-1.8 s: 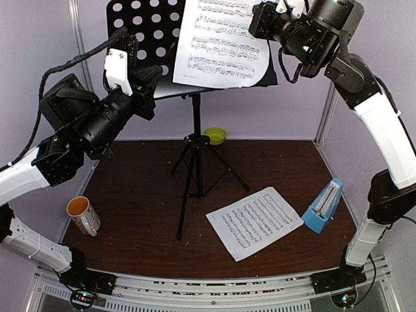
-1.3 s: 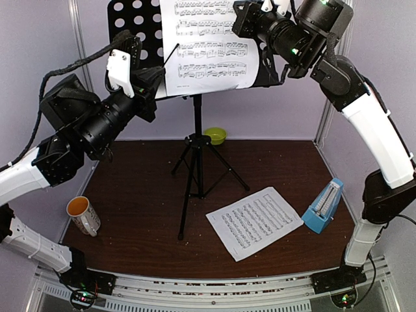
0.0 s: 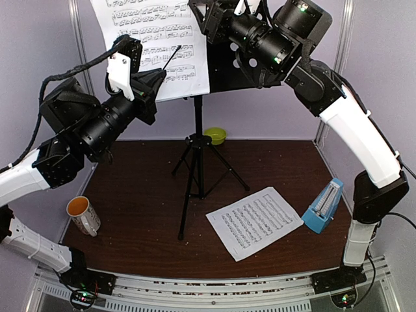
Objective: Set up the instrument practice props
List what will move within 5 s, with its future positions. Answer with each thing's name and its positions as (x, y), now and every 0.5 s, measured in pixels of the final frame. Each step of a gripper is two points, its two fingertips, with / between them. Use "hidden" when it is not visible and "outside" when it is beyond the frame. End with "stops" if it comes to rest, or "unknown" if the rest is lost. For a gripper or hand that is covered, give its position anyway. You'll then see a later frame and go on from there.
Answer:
sheet music page: (154, 44) (151, 42) (151, 41) (151, 41) (151, 41) (151, 41) (151, 39) (149, 36) (145, 35) stops
black tripod music stand: (196, 111) (196, 111) (196, 111) (196, 111) (196, 111) (196, 110) (196, 109) (192, 105) (188, 103) stops
left gripper: (164, 69)/(166, 72) (159, 68)/(173, 76) (149, 69)/(170, 84) (152, 110)/(171, 130) (172, 167)/(182, 186) (187, 183)/(191, 196) (185, 189)/(187, 198) (179, 186)/(180, 191) (173, 182)/(175, 187) (189, 207)/(191, 214) (210, 240)/(212, 248)
right gripper: (188, 2)/(192, 1) (185, 4)/(193, 3) (194, 6)/(205, 4) (230, 24)/(238, 23) (262, 74)/(266, 73) (257, 128)/(260, 126) (259, 143)/(262, 141) (258, 167)/(261, 165) (255, 195)/(256, 193) (259, 215)/(262, 214) (267, 230)/(269, 232)

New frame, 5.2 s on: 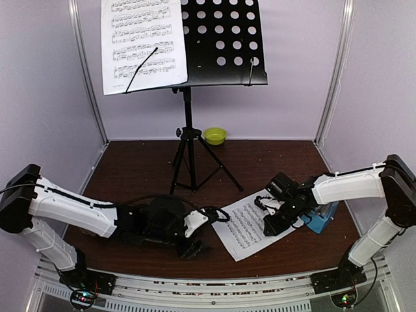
sheet music page: (254, 222) (234, 218) (233, 218) (233, 218) (233, 218) (233, 220) (228, 227) (227, 221) (234, 195) (247, 153) (255, 139)
left gripper: (209, 242)/(212, 249) (200, 240)/(202, 243) (192, 238)/(193, 242) (195, 237)/(196, 241) (203, 233)/(203, 236) (199, 231)/(199, 234) (190, 226)/(191, 229) (186, 206)/(187, 213) (185, 169)/(188, 188) (193, 152)/(204, 172) (206, 138)/(214, 158)
right gripper: (265, 233)/(267, 235) (231, 229)/(234, 230) (237, 214)/(239, 212) (255, 227)/(258, 229) (254, 230)/(257, 231) (252, 230)/(256, 229) (256, 211)/(264, 201) (258, 191)/(265, 178) (260, 167)/(262, 164) (280, 129)/(282, 127) (296, 110)/(298, 107)

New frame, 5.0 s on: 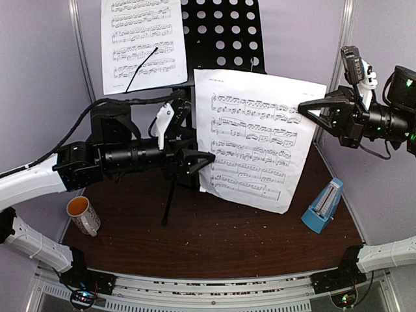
sheet music page: (255, 138) (242, 108) (215, 56) (195, 31) (182, 28) (186, 28) (190, 27) (191, 25) (204, 29) (213, 26) (218, 30)
left gripper: (207, 137)/(215, 157) (211, 103)/(212, 106) (188, 40)/(188, 43) (164, 10)/(165, 13) (154, 9)/(154, 11) (160, 8)/(160, 11) (165, 7)/(165, 10) (166, 7)/(166, 10) (181, 12)/(182, 15) (193, 7)/(193, 10) (199, 14)/(199, 18)
right gripper: (298, 109)/(299, 106) (285, 74)/(286, 72) (267, 26)/(270, 23) (261, 19)/(267, 17) (251, 34)/(257, 32) (241, 45)/(245, 43) (237, 51)/(239, 49) stops

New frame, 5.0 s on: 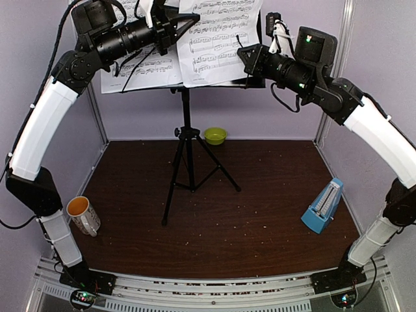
sheet music page: (218, 30) (225, 31) stops
blue metronome: (323, 207) (323, 207) (323, 207) (323, 207) (323, 207) (323, 207) (323, 207) (323, 207) (323, 207) (322, 206) (310, 201)
left gripper: (200, 15)/(200, 18) (195, 10)/(198, 15) (177, 1)/(192, 9) (159, 10)/(181, 21) (156, 52)/(177, 73) (169, 122)/(186, 152) (170, 132)/(189, 159) (172, 133)/(191, 159) (172, 134)/(192, 162) (174, 144)/(192, 172) (176, 157)/(192, 184)
right gripper: (237, 51)/(239, 49) (238, 52)/(240, 50) (235, 52)/(240, 50) (240, 42)/(249, 40) (269, 50)/(277, 49) (311, 109)/(317, 106) (325, 166)/(358, 184) (322, 174)/(354, 197) (314, 181)/(345, 201) (317, 192)/(337, 203) (306, 188)/(323, 195)

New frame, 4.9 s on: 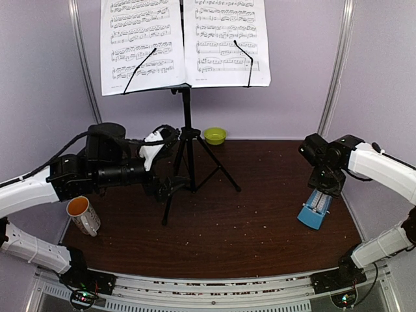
blue metronome: (317, 203) (289, 195) (259, 198) (249, 210) (243, 208) (243, 209) (248, 207) (253, 205) (250, 204) stops
left gripper: (174, 152)/(190, 180) (183, 171)/(198, 194) (206, 198)/(216, 217) (214, 213)/(221, 231) (215, 221)/(219, 237) (216, 222)/(217, 235) (216, 215)/(221, 226) (216, 207)/(224, 216) (215, 203)/(224, 211) (213, 202)/(221, 208) (212, 202)/(219, 209)
right gripper: (313, 190)/(332, 199) (287, 181)/(297, 185) (260, 185)/(266, 180) (253, 197)/(258, 191) (249, 194)/(255, 189) (248, 194)/(254, 188) (249, 192)/(256, 187) (250, 191)/(258, 186) (243, 190)/(253, 185) (246, 193)/(254, 187) (272, 199)/(275, 196)

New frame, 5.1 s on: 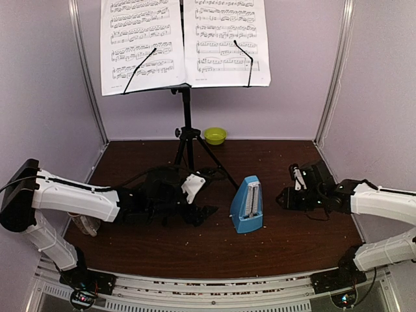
blue metronome: (247, 205) (245, 206) (228, 210) (228, 210) (228, 209) (226, 207) (219, 197) (211, 189) (207, 185) stops
left gripper: (212, 202)/(218, 209) (211, 202)/(217, 208) (215, 195)/(220, 200) (223, 190)/(230, 195) (229, 189)/(237, 196) (232, 188)/(242, 196) (221, 182)/(236, 197) (212, 176)/(227, 191) (208, 173)/(223, 188) (209, 172)/(223, 186) (211, 170)/(224, 185)
right gripper: (276, 200)/(278, 197) (261, 213)/(263, 210) (235, 225)/(238, 222) (246, 213)/(249, 211) (258, 204)/(263, 201) (268, 197)/(275, 195) (268, 204)/(274, 202) (245, 210)/(255, 203) (231, 210)/(241, 201) (225, 203)/(232, 197) (223, 198)/(227, 194)

